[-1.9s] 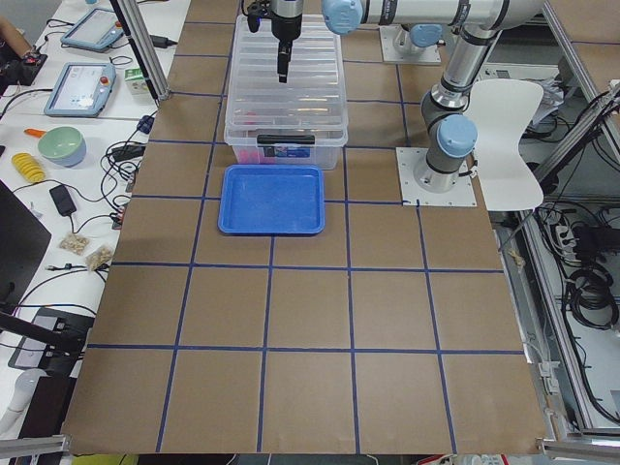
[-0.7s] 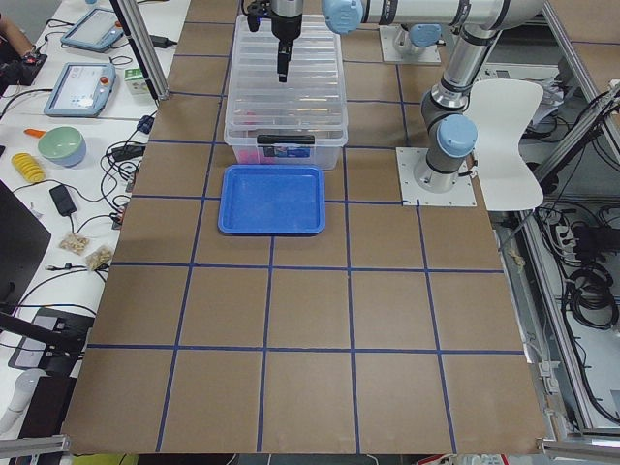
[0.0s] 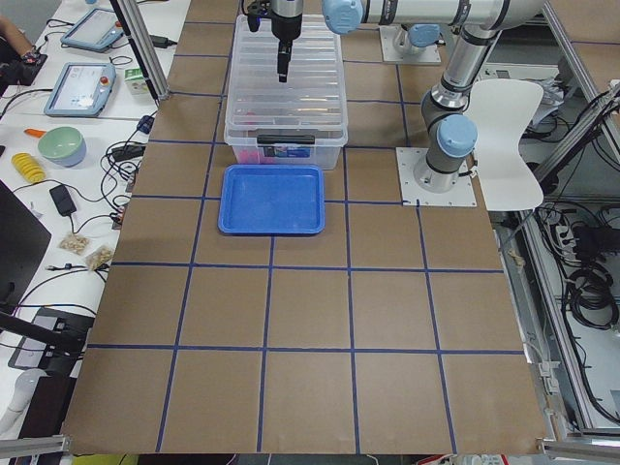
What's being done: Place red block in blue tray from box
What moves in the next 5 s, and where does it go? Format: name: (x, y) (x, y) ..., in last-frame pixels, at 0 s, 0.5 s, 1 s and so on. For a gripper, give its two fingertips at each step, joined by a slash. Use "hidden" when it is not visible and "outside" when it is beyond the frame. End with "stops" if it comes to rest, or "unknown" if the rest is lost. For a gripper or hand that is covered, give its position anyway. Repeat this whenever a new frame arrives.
clear plastic box lid: (287, 73) (287, 72) (287, 71) (287, 69) (287, 65) (287, 58) (287, 52) (288, 47) (288, 43) stops
robot's right gripper: (297, 5)/outside (292, 16)/(296, 3) (290, 19)/(294, 6) (289, 18)/(293, 5) (288, 14)/(292, 2) (287, 8)/outside (287, 3)/outside outside outside stops

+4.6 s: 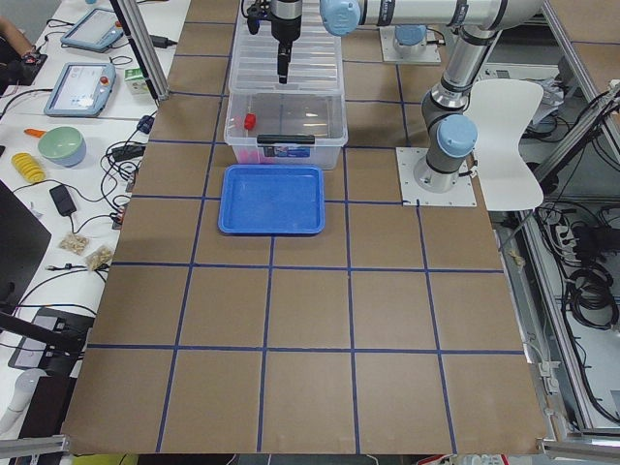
robot's left gripper: (284, 83)/(287, 63) (284, 83)/(288, 64) (283, 84)/(287, 64) (283, 94)/(290, 75) (288, 127)/(297, 109) (295, 135)/(305, 117) (299, 136)/(306, 118) (301, 140)/(308, 121) (301, 143)/(308, 125) (301, 146)/(308, 128) (301, 149)/(307, 130)

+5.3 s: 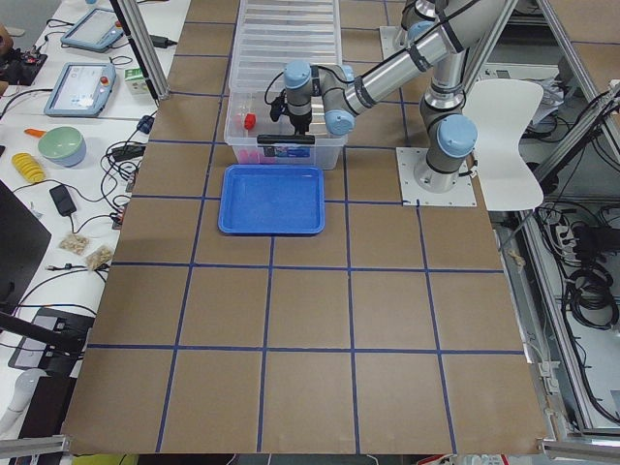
red block: hidden hidden hidden hidden hidden (286, 109) (281, 139) (274, 180) (273, 200) stops
robot's left gripper: (301, 150)/(307, 131) (301, 152)/(307, 133) (302, 153)/(307, 136) (303, 149)/(305, 142) (295, 141)/(297, 134) (294, 118)/(296, 110) (286, 133)/(286, 125) (281, 190)/(282, 180) (281, 206)/(283, 197) (284, 204)/(284, 195) (276, 205)/(278, 184)

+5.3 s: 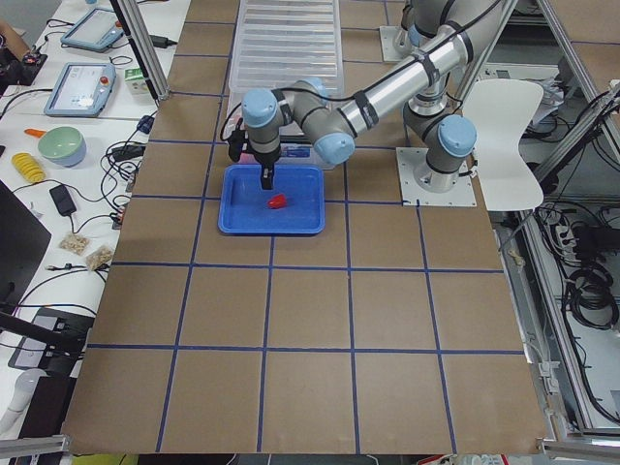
robot's left gripper: (270, 187)/(273, 161) (272, 112)/(276, 90) (285, 77)/(288, 57) stops

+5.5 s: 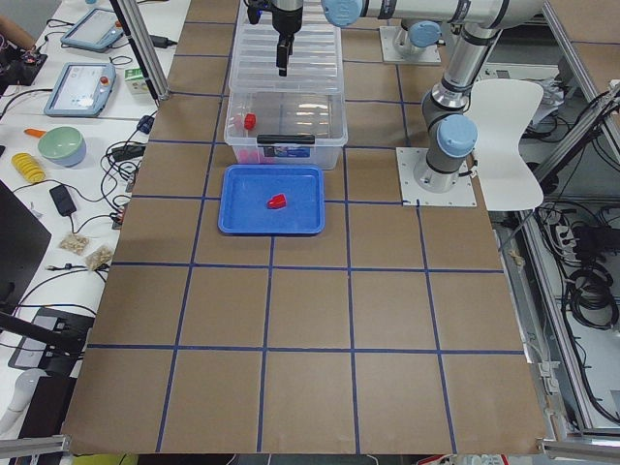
clear plastic box lid: (288, 39) (288, 39) (288, 39) (288, 39) (288, 39) (288, 41) (288, 42) (288, 49) (288, 60) (287, 67) (287, 72)
robot's right gripper: outside outside outside outside outside outside outside outside (293, 8)/outside (292, 16)/(294, 4) (290, 1)/outside

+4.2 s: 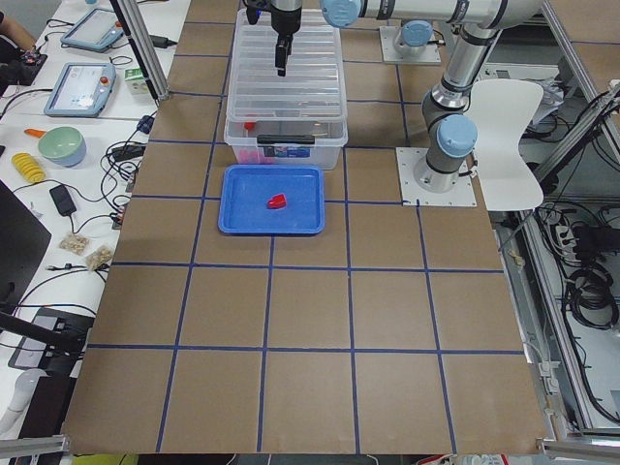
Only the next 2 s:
robot's right gripper: (293, 11)/outside (291, 15)/(293, 3) outside outside outside

